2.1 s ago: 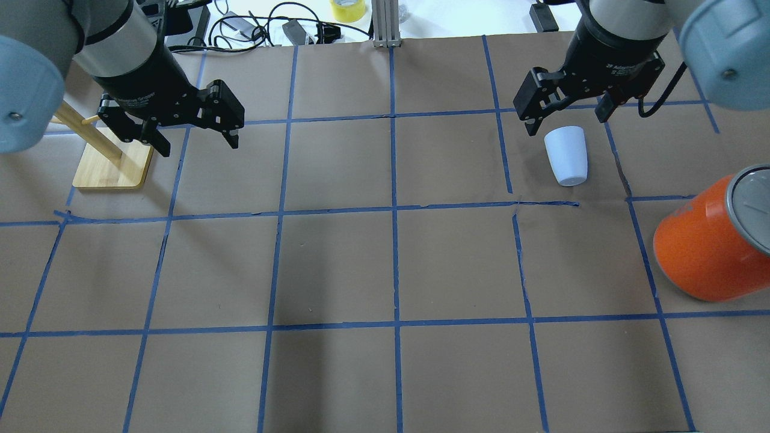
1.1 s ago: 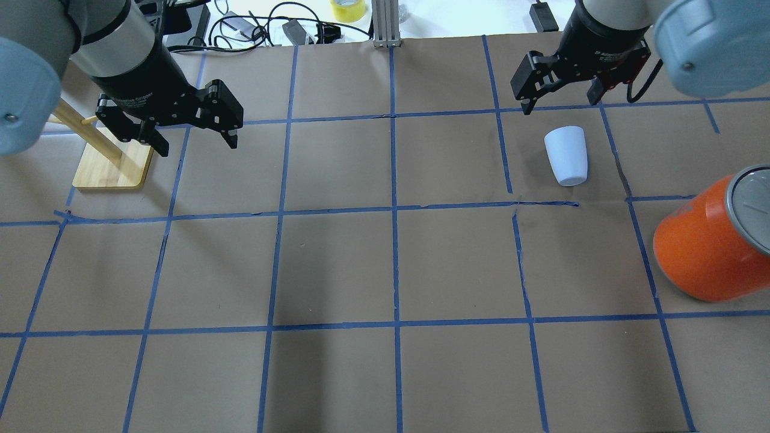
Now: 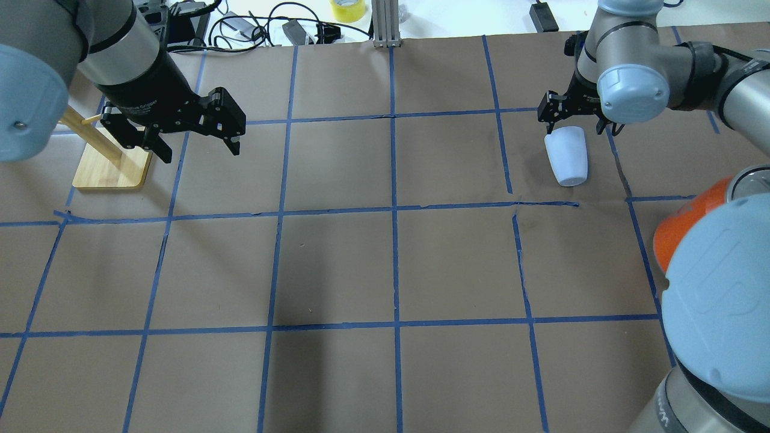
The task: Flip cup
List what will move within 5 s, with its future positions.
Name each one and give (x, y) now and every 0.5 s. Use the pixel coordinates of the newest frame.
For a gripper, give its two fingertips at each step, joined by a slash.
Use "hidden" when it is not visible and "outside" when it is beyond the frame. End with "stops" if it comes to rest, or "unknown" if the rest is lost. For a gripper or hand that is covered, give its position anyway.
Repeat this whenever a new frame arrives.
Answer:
pale blue cup: (567, 155) (567, 155) (567, 155) (568, 156) (564, 157) (524, 156) (452, 166) (396, 182) (377, 188) (367, 192) (366, 194)
robot's left gripper: (173, 158)/(235, 150) (174, 159)/(235, 151) (174, 160)/(236, 152) (174, 161)/(236, 153) (173, 160)/(235, 152) (170, 159)/(232, 152) (150, 154)/(214, 148) (119, 148)/(183, 141) stops
robot's right gripper: (551, 130)/(597, 131) (545, 148)/(588, 148) (547, 153)/(588, 150) (547, 153)/(581, 151) (552, 153)/(566, 152) (523, 149)/(535, 147) (425, 166)/(435, 160) (371, 187)/(377, 177) (351, 202)/(354, 191) stops

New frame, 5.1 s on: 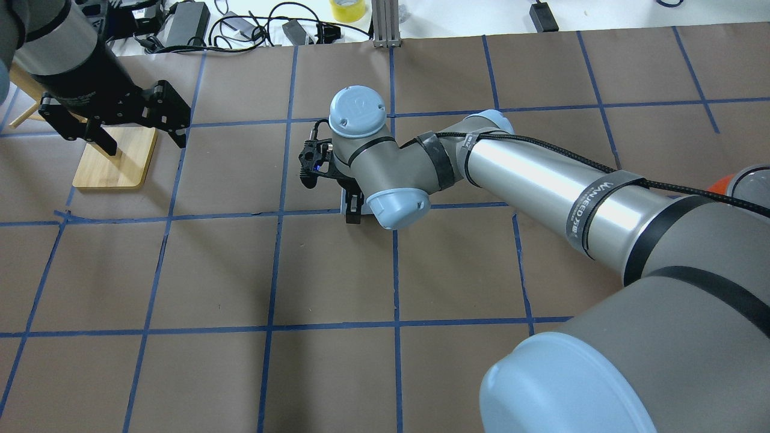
robot's left gripper: (118, 151)/(182, 143) (115, 153)/(180, 146) (116, 158)/(180, 150) (125, 162)/(187, 155) (133, 160)/(194, 152) (197, 156)/(247, 143) (272, 170)/(312, 154) (316, 181)/(353, 163) (326, 195)/(362, 178) (329, 194)/(364, 177) (337, 190)/(371, 173)
robot's right gripper: (355, 206)/(356, 195) (355, 212)/(357, 190) (354, 215)/(358, 181) (368, 196)/(376, 161) (423, 164)/(442, 128) (479, 149)/(515, 121) (518, 135)/(578, 121) (534, 111)/(603, 103) (553, 100)/(624, 92) (556, 99)/(627, 91) (564, 106)/(637, 99)

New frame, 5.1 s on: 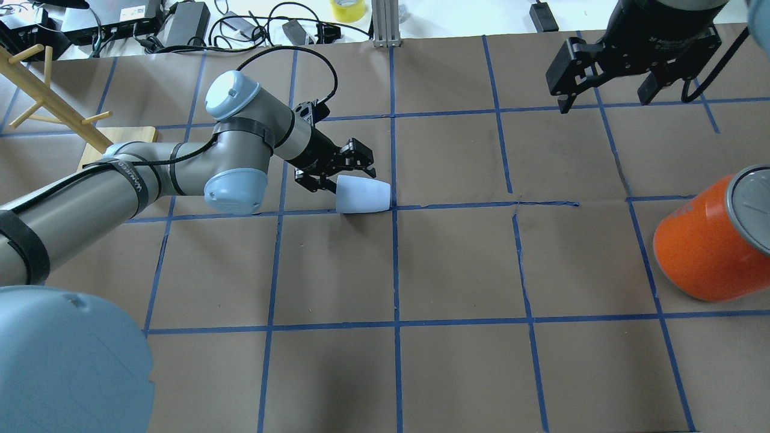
pale blue cup: (363, 195) (361, 193) (352, 177) (333, 155) (286, 116) (240, 114) (236, 123) (231, 132) stops
robot's left gripper: (339, 190)/(373, 173) (356, 186)/(368, 179) (361, 155)/(363, 154) (344, 135)/(346, 134) (300, 96)/(303, 96) (253, 99)/(256, 99) (239, 110)/(242, 110) (241, 121)/(244, 121) (228, 122)/(245, 123) (191, 113)/(237, 113) (143, 113)/(201, 112)

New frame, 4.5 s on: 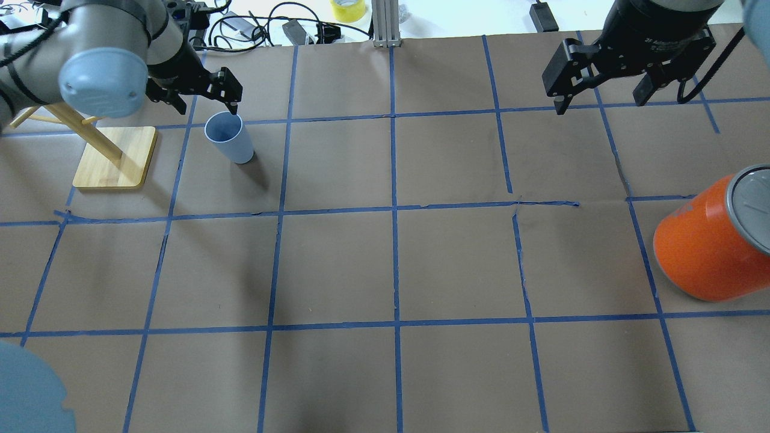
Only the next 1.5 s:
robot's left gripper: (188, 112)/(234, 112) (141, 114)/(200, 112) (153, 133)/(216, 125) (155, 142)/(220, 138)

